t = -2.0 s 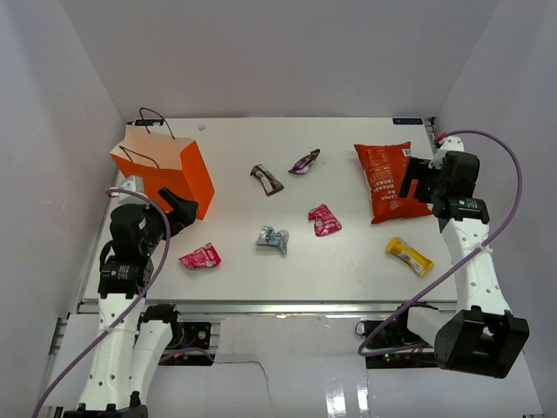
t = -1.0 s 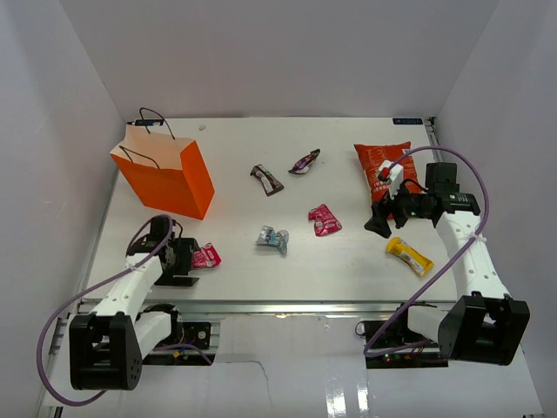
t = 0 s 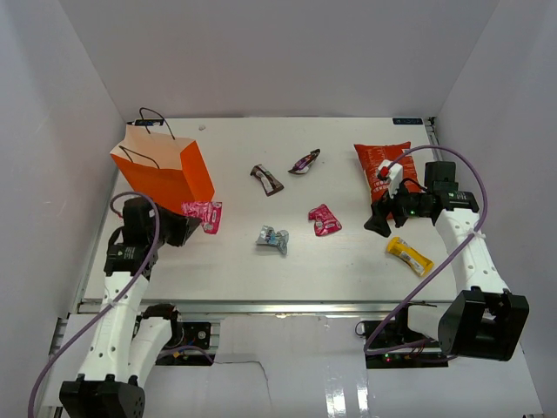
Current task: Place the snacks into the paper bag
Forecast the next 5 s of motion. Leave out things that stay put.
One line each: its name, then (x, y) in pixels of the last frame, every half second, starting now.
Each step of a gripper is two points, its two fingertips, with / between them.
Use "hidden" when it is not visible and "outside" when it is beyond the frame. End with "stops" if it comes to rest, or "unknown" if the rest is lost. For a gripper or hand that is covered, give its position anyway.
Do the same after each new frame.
pink snack packet: (203, 215) (191, 155) (166, 135) hidden hidden hidden hidden hidden hidden hidden hidden
pink snack packet: (325, 220) (325, 220) (325, 220) (325, 220) (325, 220) (325, 220) (324, 220) (321, 221) (311, 225) (308, 227) (278, 208)
robot's left gripper: (199, 220)/(199, 220) (179, 135)/(179, 135) (161, 139)/(161, 139) (150, 149)/(167, 128) (183, 157)/(205, 146) (210, 209)/(226, 198) (239, 225)/(254, 213) (267, 232)/(282, 219) (293, 227)/(308, 216) (305, 226)/(309, 223) (286, 214)/(290, 212)
robot's right gripper: (365, 225)/(379, 206) (364, 220)/(379, 200) (365, 219)/(379, 199) (359, 216)/(372, 197) (321, 229)/(335, 209) (320, 225)/(340, 214) (322, 222)/(333, 217) (324, 224)/(327, 221) (310, 227)/(312, 223) (309, 229)/(311, 225) (314, 236)/(321, 213)

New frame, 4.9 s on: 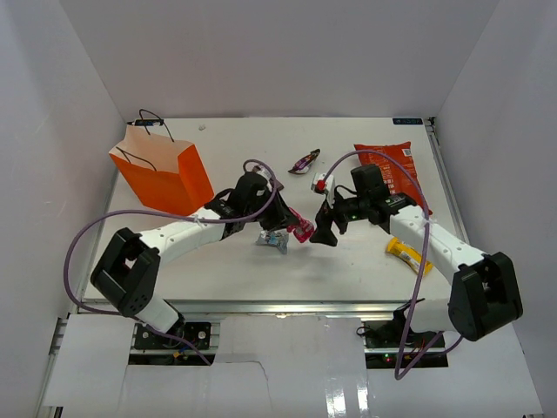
pink snack packet: (298, 225) (207, 151) (171, 139) (153, 143) hidden hidden hidden hidden hidden hidden hidden
yellow snack bar: (410, 256) (410, 256) (410, 256) (410, 256) (410, 256) (410, 256) (406, 258) (397, 249) (377, 233) (358, 226) (352, 228)
robot's left gripper: (295, 223)/(298, 221) (204, 137)/(209, 134) (149, 134)/(154, 130) (137, 148)/(159, 131) (174, 135)/(197, 121) (245, 195)/(260, 188) (274, 211)/(289, 204) (293, 225)/(309, 214) (333, 226)/(351, 214) (341, 224)/(359, 212) (347, 222)/(355, 216)
robot's right gripper: (310, 238)/(317, 216) (329, 228)/(339, 204) (337, 225)/(350, 203) (342, 221)/(358, 202) (368, 220)/(395, 208) (397, 262)/(416, 242) (400, 272)/(414, 255) (396, 259)/(401, 253) (376, 231)/(379, 226) (353, 230)/(356, 226) (348, 229)/(354, 221)

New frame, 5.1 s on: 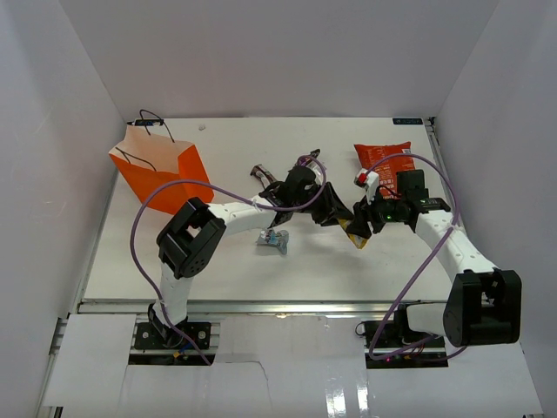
yellow snack bar: (351, 228) (303, 213) (192, 147) (168, 149) (154, 162) hidden hidden hidden hidden hidden hidden
silver-blue snack packet: (273, 239) (273, 239) (273, 239) (273, 239) (273, 239) (273, 239) (274, 239) (277, 238) (264, 221) (257, 217) (250, 213)
robot's left gripper: (348, 222)/(354, 218) (307, 210)/(311, 208) (185, 136)/(190, 132) (157, 134)/(162, 129) (131, 142)/(155, 122) (178, 148)/(198, 133) (193, 205)/(208, 190) (207, 223)/(216, 200) (248, 236)/(260, 215) (257, 224)/(260, 219) (249, 213)/(249, 213)
robot's right gripper: (346, 230)/(355, 219) (346, 226)/(358, 207) (346, 226)/(357, 206) (346, 226)/(357, 207) (342, 229)/(352, 210) (295, 248)/(296, 224) (273, 244)/(278, 231) (280, 242)/(280, 241) (264, 224)/(264, 223) (264, 226)/(265, 224) (268, 241)/(269, 216)

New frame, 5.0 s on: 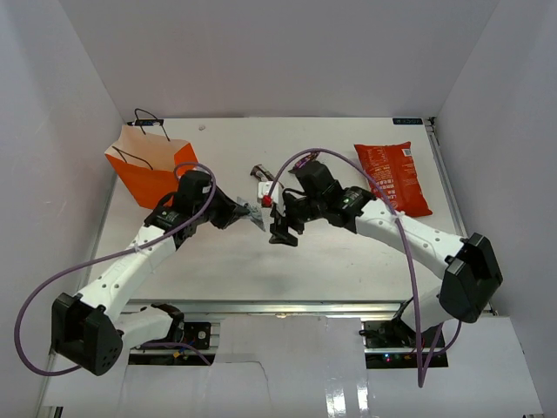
silver-blue snack packet: (250, 213) (197, 145) (162, 145) hidden hidden hidden hidden hidden hidden hidden hidden
purple candy packet: (304, 163) (304, 163) (304, 163) (304, 163) (303, 163) (301, 168) (307, 183) (321, 214) (317, 231) (307, 224) (258, 183)
robot's left gripper: (247, 210)/(247, 210) (180, 133)/(180, 133) (153, 139)/(153, 139) (147, 139)/(172, 118) (182, 177)/(201, 165) (194, 182)/(209, 169) (250, 201)/(266, 189) (288, 221)/(305, 212) (307, 225)/(320, 220) (313, 221)/(316, 220) (270, 185)/(272, 184)
robot's right gripper: (270, 240)/(271, 215) (298, 221)/(303, 198) (298, 220)/(306, 199) (292, 170)/(312, 163) (298, 162)/(318, 164) (295, 167)/(302, 170) (307, 184)/(309, 184) (320, 221)/(320, 219) (314, 235)/(314, 233) (314, 239)/(312, 229) (318, 224)/(321, 206)

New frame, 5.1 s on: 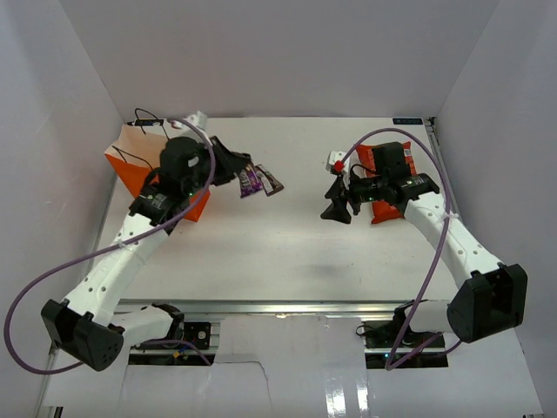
purple candy packet: (249, 176) (171, 130) (163, 149) (168, 174) stops
brown snack bar: (267, 179) (267, 179) (267, 179) (267, 179) (270, 180) (280, 187) (293, 207) (293, 216) (287, 219) (233, 188) (177, 161)
robot's left gripper: (244, 162)/(247, 161) (160, 115)/(163, 113) (140, 131)/(163, 120) (172, 138)/(196, 129) (195, 197)/(211, 187) (235, 215)/(248, 202) (269, 222)/(284, 207) (282, 226)/(296, 212) (292, 214)/(296, 211) (245, 193)/(249, 191) (145, 129)/(150, 125)
robot's right gripper: (321, 215)/(325, 196) (321, 204)/(328, 186) (312, 201)/(318, 184) (260, 173)/(275, 162) (269, 182)/(277, 177) (290, 194)/(291, 194) (300, 220)/(301, 219) (296, 225)/(297, 224) (294, 228)/(296, 223) (305, 223)/(310, 205) (322, 217)/(329, 199)

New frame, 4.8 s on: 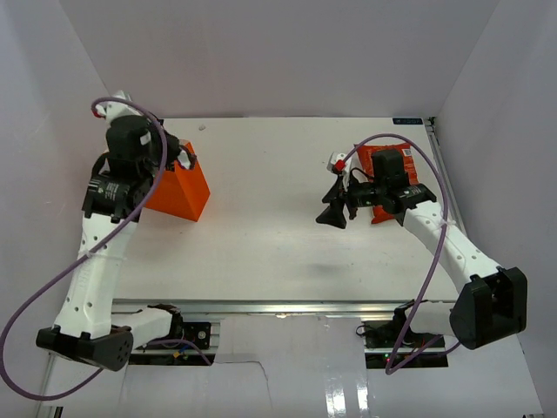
brown snack bar: (183, 155) (170, 167) (165, 172) hidden (165, 172) stops
large red chip bag: (393, 182) (393, 182) (393, 182) (393, 182) (393, 182) (394, 181) (395, 180) (388, 189) (368, 208) (346, 221) (340, 225)
robot's left gripper: (173, 142)/(178, 139) (138, 143)/(149, 135) (145, 134)/(171, 116) (233, 185)/(250, 176) (264, 211)/(280, 204) (271, 219)/(286, 212) (276, 223)/(292, 214) (281, 224)/(298, 215) (304, 207)/(321, 201) (308, 210)/(327, 201) (305, 210)/(322, 200)
robot's right gripper: (316, 219)/(322, 200) (328, 212)/(336, 195) (362, 184)/(383, 171) (391, 185)/(418, 182) (398, 188)/(422, 184) (396, 191)/(416, 187) (399, 192)/(409, 189) (397, 203)/(402, 200) (384, 218)/(386, 215) (361, 227)/(363, 225) (355, 230)/(356, 228)

